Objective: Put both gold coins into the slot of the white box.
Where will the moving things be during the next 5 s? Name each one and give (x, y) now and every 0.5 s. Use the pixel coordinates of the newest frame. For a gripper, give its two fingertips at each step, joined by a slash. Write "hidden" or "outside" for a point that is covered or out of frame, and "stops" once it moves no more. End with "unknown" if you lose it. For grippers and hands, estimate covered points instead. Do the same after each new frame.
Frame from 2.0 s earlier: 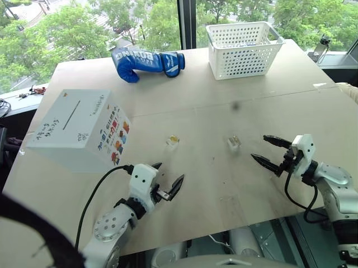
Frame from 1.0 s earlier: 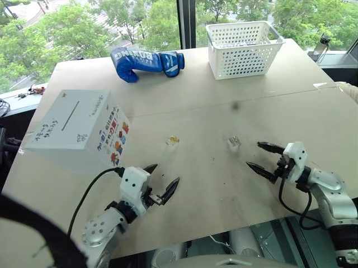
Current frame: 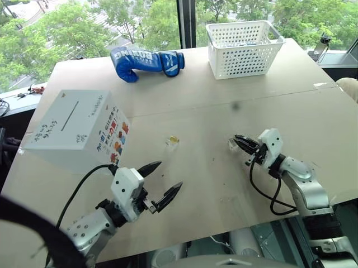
gold coin: (235, 139) (235, 139) (235, 135) (220, 128) (212, 125) (208, 125) (188, 108) (156, 79) (123, 50) (93, 62) (72, 98)
left gripper: (162, 161)/(182, 182) (167, 155)/(188, 175) (171, 145)/(193, 161) (189, 123)/(197, 127) (198, 117)/(200, 115) (201, 119)/(203, 118) (185, 104)/(187, 103) (154, 76)/(156, 75) (123, 49)/(126, 48) (93, 61)/(96, 60) (72, 95)/(76, 96)
right gripper: (234, 136)/(233, 139) (234, 136)/(232, 138) (235, 130)/(234, 133) (222, 123)/(221, 126) (215, 119)/(214, 122) (212, 119)/(211, 123) (210, 111)/(210, 118) (211, 98)/(209, 109) (211, 84)/(209, 101) (203, 83)/(201, 101) (196, 84)/(195, 103)

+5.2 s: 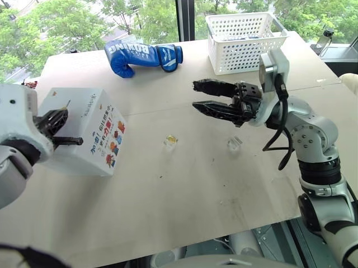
gold coin: (171, 138) (171, 138) (170, 139) (166, 140) (166, 140) (166, 139) (163, 132) (153, 119) (153, 119) (152, 119) (151, 120)
left gripper: (64, 109)/(67, 110) (61, 114)/(66, 114) (83, 127)/(94, 132) (112, 161)/(134, 171) (118, 163)/(140, 173) (123, 164)/(146, 174) (128, 151)/(148, 157) (146, 119)/(157, 116) (146, 115)/(153, 112) (143, 111)/(146, 108) (141, 110)/(144, 107)
right gripper: (193, 85)/(192, 104) (194, 87)/(193, 107) (190, 100)/(187, 118) (177, 125)/(169, 137) (170, 132)/(166, 140) (165, 136)/(164, 142) (164, 130)/(163, 134) (156, 117)/(155, 121) (154, 117)/(153, 120) (152, 117)/(151, 119) (152, 118)/(150, 121)

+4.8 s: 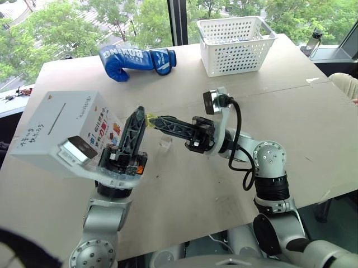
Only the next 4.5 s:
gold coin: (150, 121) (152, 120) (134, 111) (64, 69) (23, 94) (36, 121) (45, 121) hidden hidden hidden
left gripper: (139, 109)/(142, 106) (143, 112)/(146, 109) (125, 102)/(128, 99) (58, 57)/(61, 56) (18, 84)/(22, 84) (34, 112)/(37, 112) (43, 114)/(47, 114) (73, 121)/(82, 124) (116, 137)/(135, 143) (150, 149)/(177, 159)
right gripper: (151, 118)/(149, 121) (152, 118)/(151, 121) (150, 118)/(149, 123) (162, 92)/(159, 106) (163, 93)/(162, 113) (162, 95)/(162, 116) (162, 93)/(162, 114) (178, 103)/(177, 122) (205, 121)/(203, 137) (226, 135)/(224, 148)

